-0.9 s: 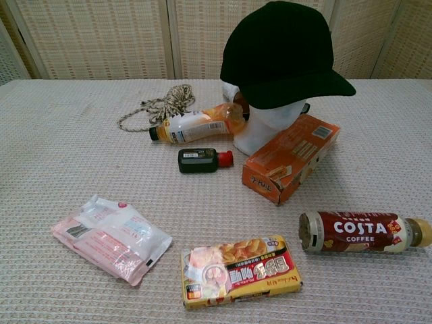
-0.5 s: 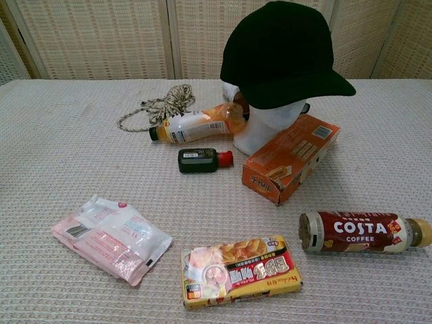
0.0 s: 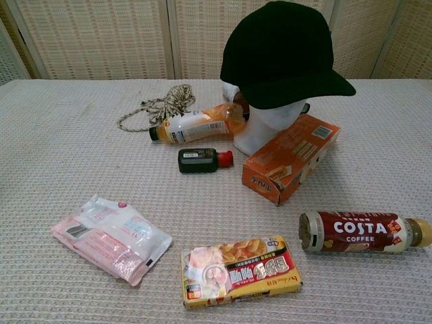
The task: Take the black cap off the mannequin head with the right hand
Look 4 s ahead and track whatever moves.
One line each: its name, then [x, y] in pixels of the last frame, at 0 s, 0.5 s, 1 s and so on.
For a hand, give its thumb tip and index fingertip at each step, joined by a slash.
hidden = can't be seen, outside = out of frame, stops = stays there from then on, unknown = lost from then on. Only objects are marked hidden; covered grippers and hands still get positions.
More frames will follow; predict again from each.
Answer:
black baseball cap: [282, 55] [282, 55] [279, 56] [280, 41] [288, 26] [321, 22] [376, 50] [387, 108] [386, 136]
five-fingered robot hand: outside [356, 117]/[342, 77] [333, 103]/[323, 79] [330, 69]/[325, 53] [341, 22]/[335, 6] outside outside outside [391, 126]/[381, 81]

